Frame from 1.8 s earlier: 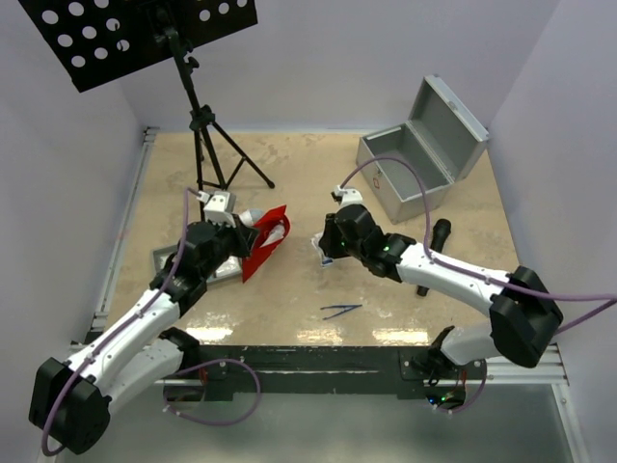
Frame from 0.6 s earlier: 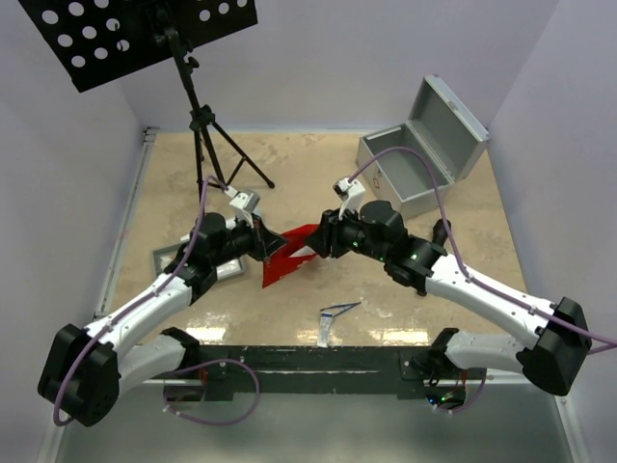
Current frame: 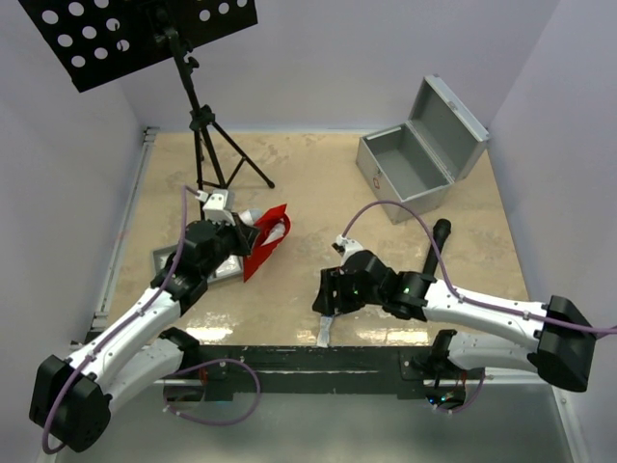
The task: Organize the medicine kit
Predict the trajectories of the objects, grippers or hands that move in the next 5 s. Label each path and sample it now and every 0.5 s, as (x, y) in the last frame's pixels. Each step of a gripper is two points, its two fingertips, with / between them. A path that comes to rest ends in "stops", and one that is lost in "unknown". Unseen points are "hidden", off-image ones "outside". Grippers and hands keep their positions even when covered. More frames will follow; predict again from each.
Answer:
red first aid pouch: (265, 240) (265, 243) (266, 245) (266, 246) (273, 249) (283, 255) (290, 260) (296, 262) stops
white and blue packet: (325, 330) (325, 330) (325, 330) (323, 329) (311, 296) (305, 261) (314, 256) (319, 253) (318, 253) hidden hidden
robot's left gripper: (258, 228)/(258, 228) (257, 231)/(257, 231) (258, 233)/(258, 233) (258, 234)/(258, 234) (264, 237)/(264, 237) (288, 246)/(288, 246) (292, 249)/(292, 249) (295, 252)/(295, 252) (301, 246)/(301, 246) stops
robot's right gripper: (314, 307)/(331, 303) (320, 325)/(335, 324) (320, 327)/(331, 326) (322, 326)/(323, 326) (309, 295)/(309, 295) (305, 267)/(305, 267) (313, 249)/(313, 249) (323, 246)/(323, 246) (314, 251)/(314, 251) (306, 257)/(306, 257) (303, 261)/(303, 261)

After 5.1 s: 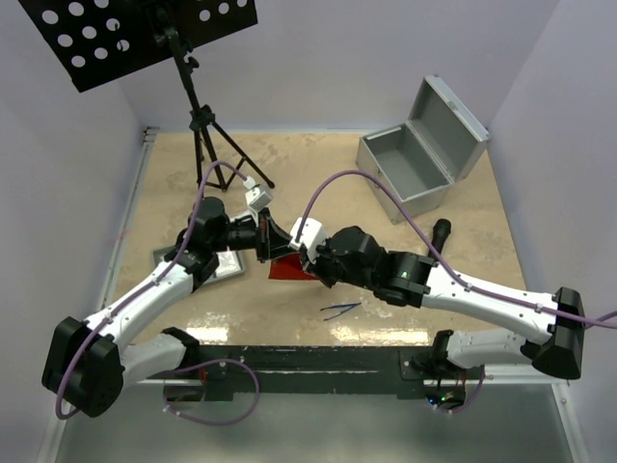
red first aid pouch: (298, 263) (298, 264) (301, 259) (301, 260) (302, 263) (301, 267) (308, 266) (313, 268) (307, 264) (313, 262) (305, 258)
robot's right gripper: (304, 262)/(304, 262) (307, 256)/(307, 256) (308, 267)/(308, 267) (313, 264)/(313, 264) (310, 267)/(310, 267) (310, 264)/(310, 264) (308, 269)/(308, 269) (302, 277)/(303, 270) (305, 264)/(310, 253) (306, 265)/(306, 265) (308, 269)/(309, 266)

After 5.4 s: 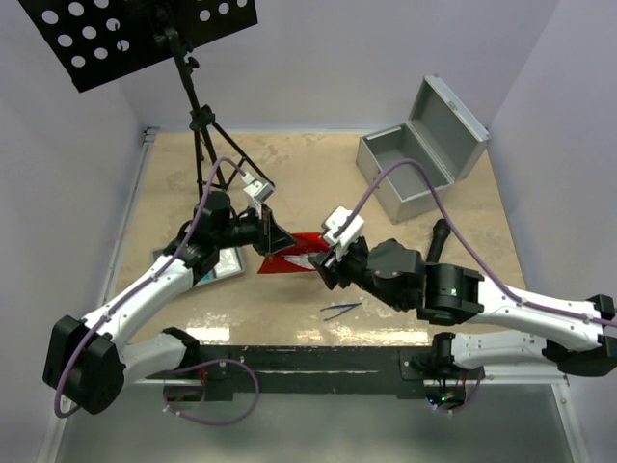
red first aid pouch: (292, 254) (278, 246) (269, 248) (268, 253) (268, 254) (268, 252) stops
white and blue packet: (300, 259) (284, 248) (276, 249) (276, 253) (276, 254) (275, 252) (274, 248) stops
blue tweezers: (341, 310) (341, 310) (341, 310) (341, 309) (341, 301) (340, 283) (340, 281) (340, 281) (340, 282) (338, 289) (336, 296)
robot's left gripper: (296, 240)/(296, 240) (270, 226)/(270, 226) (265, 238)/(265, 238) (265, 240)/(265, 240) (264, 241)/(264, 241) (264, 240)/(264, 240) (258, 234)/(258, 234) stops
robot's right gripper: (309, 256)/(324, 239) (316, 279)/(333, 270) (314, 309)/(341, 301) (324, 328)/(350, 327) (315, 304)/(342, 305) (313, 279)/(341, 276) (324, 257)/(349, 254) (328, 266)/(349, 264) (325, 276)/(345, 273) (323, 281)/(340, 277) (322, 282)/(342, 278)

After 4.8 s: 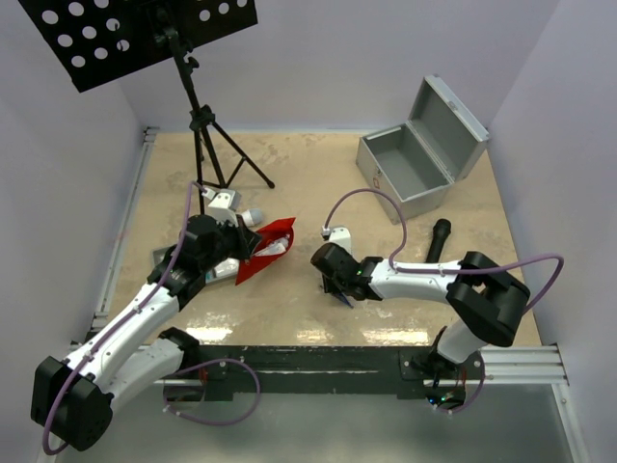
red first aid pouch: (265, 249) (265, 249) (265, 249) (266, 250) (267, 250) (271, 251) (281, 257) (289, 262) (290, 260) (293, 263) (302, 264)
white and blue packet: (272, 247) (272, 247) (272, 247) (273, 248) (273, 249) (278, 252) (289, 261) (298, 269) hidden hidden hidden
blue tweezers: (337, 294) (335, 298) (334, 300) hidden hidden (321, 278) (310, 268) (301, 259) hidden hidden hidden
robot's left gripper: (260, 236)/(260, 236) (260, 236)/(260, 236) (261, 236)/(261, 236) (261, 236)/(261, 236) (262, 237)/(262, 237) (269, 239)/(269, 239) (287, 243)/(287, 243) (295, 250)/(295, 250) (295, 244)/(295, 244) (296, 249)/(296, 249) (297, 250)/(297, 250)
robot's right gripper: (328, 280)/(337, 278) (315, 280)/(336, 276) (319, 298)/(339, 292) (324, 301)/(338, 297) (329, 299)/(332, 298) (319, 275)/(321, 274) (312, 268)/(314, 266) (305, 269)/(307, 267) (311, 263)/(312, 261) (310, 264)/(311, 261) (314, 271)/(315, 268)

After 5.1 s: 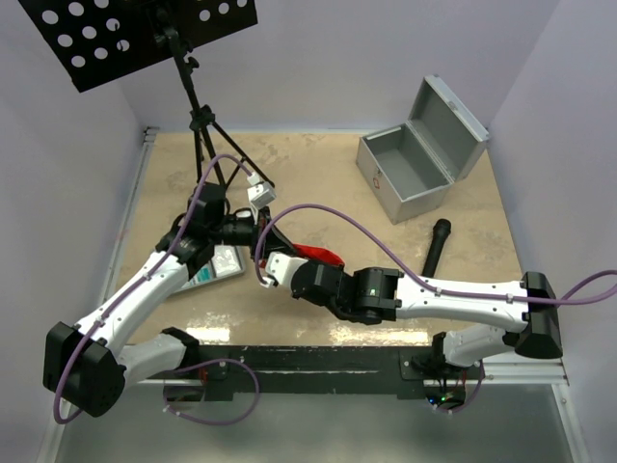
red first aid pouch: (304, 264) (306, 262) (301, 258) (304, 272) (307, 284) stops
robot's left gripper: (297, 251)/(297, 251) (298, 250)/(298, 250) (297, 245)/(297, 245) (298, 265)/(298, 265) (302, 266)/(302, 266) (300, 253)/(304, 254) (296, 245)/(302, 245) (284, 225)/(289, 226) (270, 253)/(274, 253) (266, 264)/(271, 264) (265, 264)/(269, 264)
robot's right gripper: (315, 269)/(316, 267) (312, 268)/(317, 257) (303, 265)/(314, 247) (321, 234)/(342, 225) (311, 256)/(337, 246) (310, 261)/(334, 252) (310, 263)/(334, 254) (318, 266)/(322, 265) (305, 270)/(306, 270) (308, 265)/(309, 265) (301, 244)/(319, 238)

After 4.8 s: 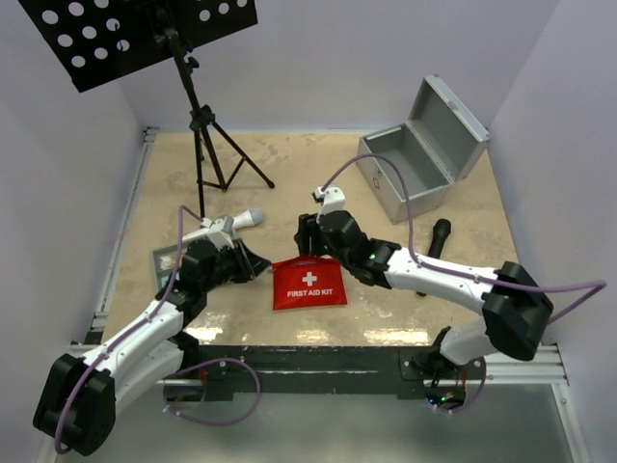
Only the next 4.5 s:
red first aid pouch: (308, 284) (308, 284) (308, 284) (308, 284) (308, 283) (307, 279) (303, 265) (305, 259) (309, 262) (309, 263)
robot's left gripper: (265, 262)/(269, 262) (263, 265)/(267, 264) (262, 270)/(269, 269) (270, 278)/(275, 276) (266, 280)/(272, 278) (267, 279)/(273, 277) (267, 269)/(277, 266) (250, 227)/(266, 230) (268, 238)/(278, 249) (277, 246)/(282, 254)
robot's right gripper: (296, 237)/(315, 231) (308, 253)/(326, 243) (308, 252)/(325, 242) (302, 257)/(320, 248) (304, 259)/(320, 248) (313, 254)/(315, 252) (310, 240)/(310, 240) (322, 239)/(322, 239) (325, 244)/(325, 244) (324, 246)/(324, 246)

